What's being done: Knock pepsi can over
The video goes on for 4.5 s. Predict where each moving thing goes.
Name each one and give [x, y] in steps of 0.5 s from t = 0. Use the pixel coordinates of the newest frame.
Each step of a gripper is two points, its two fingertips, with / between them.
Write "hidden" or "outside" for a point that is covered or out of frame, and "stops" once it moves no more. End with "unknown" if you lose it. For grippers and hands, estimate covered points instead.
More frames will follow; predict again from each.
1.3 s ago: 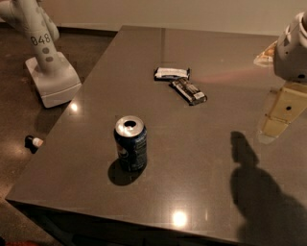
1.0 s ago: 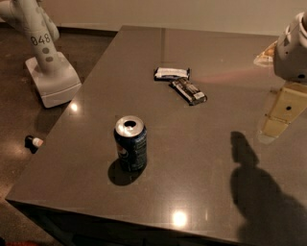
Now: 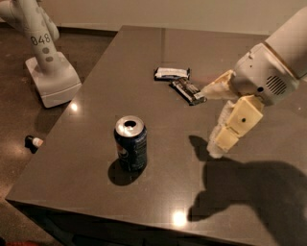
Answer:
blue pepsi can: [131, 144] [131, 144] [131, 144] [131, 144] [131, 144] [131, 143] [144, 135] [162, 123] [183, 117] [194, 119]
robot gripper with yellow fingers: [214, 154]/[202, 93] [179, 166]/[178, 101] [152, 171]/[161, 103] [135, 174]/[150, 105] [124, 176]/[141, 107] [119, 158]/[130, 120] [130, 143]/[138, 116] [148, 130]/[155, 104] [170, 124]/[174, 98] [182, 129]/[184, 103]

